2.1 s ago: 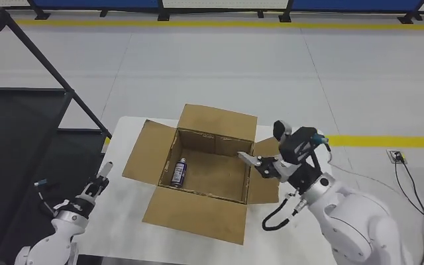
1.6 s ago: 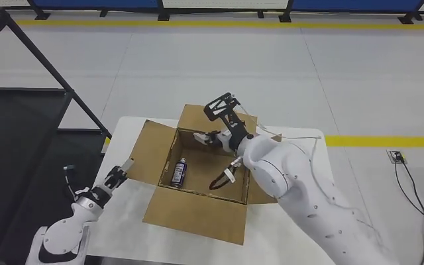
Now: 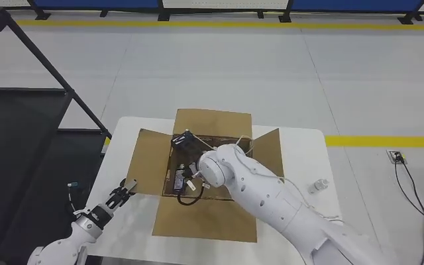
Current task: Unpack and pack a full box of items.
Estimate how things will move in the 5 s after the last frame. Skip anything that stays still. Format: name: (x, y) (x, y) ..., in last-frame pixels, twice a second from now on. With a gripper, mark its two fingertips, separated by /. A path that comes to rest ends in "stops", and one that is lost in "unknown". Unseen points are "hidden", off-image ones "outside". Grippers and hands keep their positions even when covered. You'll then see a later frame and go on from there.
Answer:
blue spray can: (179, 179) (178, 180) (178, 180) (177, 181) (177, 181) hidden hidden hidden hidden (207, 168) (197, 162)
robot's left gripper: (135, 180)/(135, 180) (132, 183)/(132, 182) (130, 188)/(135, 179) (131, 190)/(132, 181) (136, 183)/(136, 182) (136, 184)/(136, 184) (136, 185)/(137, 182) (119, 189)/(119, 178) (111, 188)/(110, 177) (112, 188)/(111, 178) (115, 187)/(115, 179)
robot's right gripper: (176, 176)/(207, 156) (174, 176)/(206, 160) (168, 183)/(201, 169) (166, 191)/(198, 177) (169, 189)/(202, 174) (174, 180)/(207, 168) (182, 181)/(215, 170) (192, 176)/(225, 171) (195, 176)/(227, 173) (206, 173)/(215, 172) (190, 161)/(198, 159)

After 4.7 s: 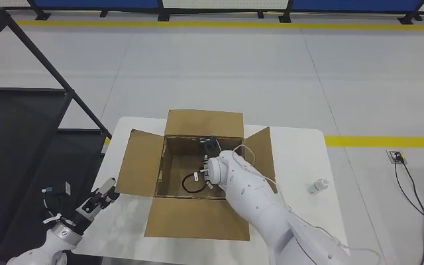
blue spray can: (207, 168) (189, 158) (199, 157) (209, 156) (257, 150) (351, 175) (348, 197) (339, 205) (330, 212) (323, 213) (317, 210)
robot's left gripper: (114, 188)/(113, 179) (116, 187)/(116, 180) (119, 187)/(119, 180) (126, 184)/(127, 180) (117, 180)/(115, 172) (116, 177)/(115, 167) (113, 176)/(111, 166) (117, 176)/(116, 168) (119, 174)/(117, 166) (116, 176)/(112, 167) (116, 175)/(112, 166)
robot's right gripper: (202, 168)/(211, 167) (183, 157)/(191, 155) (199, 158)/(209, 153) (200, 158)/(210, 153) (249, 142)/(259, 139) (349, 167)/(358, 166) (345, 189)/(355, 192) (344, 188)/(354, 191) (330, 213)/(341, 212) (313, 202)/(323, 202) (308, 204)/(333, 204)

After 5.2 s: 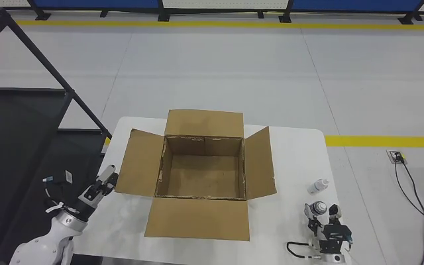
cardboard box: (200, 172) (200, 172) (200, 172) (200, 172) (194, 171) (188, 171) (185, 171) stops
blue spray can: (315, 209) (315, 209) (315, 209) (315, 209) (315, 209) (315, 209) (315, 209) (320, 201) (276, 184) (220, 167) (198, 161)
robot's left gripper: (115, 175)/(112, 166) (112, 180)/(109, 171) (122, 192)/(124, 181) (127, 182)/(127, 180) (116, 180)/(116, 180) (114, 179)/(114, 179) (107, 186)/(107, 175) (102, 189)/(99, 177) (99, 192)/(92, 183) (107, 197)/(100, 190) (114, 195)/(108, 188)
robot's right gripper: (304, 205)/(337, 206) (322, 215)/(360, 216) (337, 212)/(371, 218) (326, 202)/(358, 210) (307, 207)/(345, 207) (302, 206)/(343, 205) (302, 207)/(339, 205) (319, 198)/(329, 198) (290, 180)/(303, 178) (207, 160)/(220, 157) (190, 156)/(202, 153)

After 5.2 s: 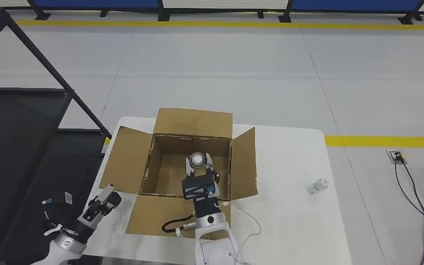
blue spray can: (197, 161) (173, 152) hidden hidden hidden hidden hidden hidden (183, 166) stops
robot's left gripper: (115, 194)/(110, 185) (99, 194)/(91, 184) (97, 195)/(89, 185) (98, 194)/(90, 185) (97, 194)/(89, 184) (96, 194)/(88, 185) (97, 194)/(90, 185) (110, 190)/(106, 182) (109, 187)/(106, 178) (109, 185)/(107, 175) (109, 186)/(108, 176)
robot's right gripper: (190, 156)/(202, 153) (166, 148)/(177, 144) (171, 148)/(179, 144) (173, 153)/(181, 150) (173, 155)/(187, 151) (170, 159)/(191, 152) (151, 157)/(188, 146) (149, 140)/(192, 133) (222, 131)/(270, 137) (300, 157)/(346, 176) (306, 175)/(342, 194)

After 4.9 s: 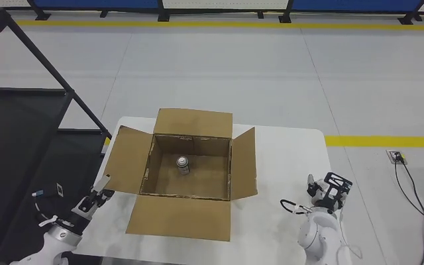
small white bottle: (318, 186) (319, 186) (305, 151) (207, 129) (191, 148) hidden hidden hidden hidden (198, 162) (198, 162)
robot's left gripper: (108, 185)/(107, 175) (110, 187)/(111, 176) (107, 189)/(106, 179) (104, 192)/(100, 183) (103, 190)/(98, 180) (103, 188)/(99, 179) (104, 189)/(100, 179) (105, 188)/(101, 179) (110, 188)/(108, 179) (119, 183)/(122, 177) (133, 183)/(141, 181)
robot's right gripper: (308, 174)/(345, 193) (312, 174)/(331, 183) (307, 142)/(315, 145) (200, 121)/(210, 119) (186, 149)/(193, 146) (193, 152)/(200, 150) (189, 154)/(205, 150) (173, 149)/(210, 140) (181, 142)/(228, 138) (217, 129)/(259, 135) (243, 155)/(274, 160)

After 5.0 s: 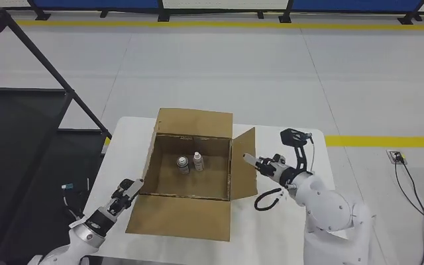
cardboard box: (189, 172) (188, 172) (187, 173) (186, 173) (186, 173) (185, 173) (185, 173) (185, 173) (183, 172) (176, 169) (171, 166)
blue spray can: (183, 166) (183, 166) (183, 166) (183, 166) (183, 166) (183, 166) (183, 166) (182, 166) (181, 166) (174, 168) (170, 169)
small white bottle: (198, 162) hidden hidden hidden hidden hidden hidden (197, 162) (196, 162) (188, 164) (183, 166)
robot's left gripper: (133, 183)/(141, 181) (141, 183)/(151, 181) (145, 184)/(154, 179) (148, 182)/(159, 174) (149, 181)/(161, 169) (138, 176)/(145, 164) (114, 207)/(118, 196) (140, 234)/(146, 234) (151, 225)/(154, 226) (144, 215)/(145, 212) (136, 206)/(135, 199)
robot's right gripper: (243, 155)/(274, 160) (210, 168)/(237, 162) (172, 160)/(205, 156) (166, 155)/(201, 153) (172, 153)/(204, 157) (175, 146)/(203, 151) (205, 132)/(227, 138) (217, 123)/(237, 135) (214, 130)/(236, 142) (205, 135)/(226, 145) (199, 137)/(220, 147)

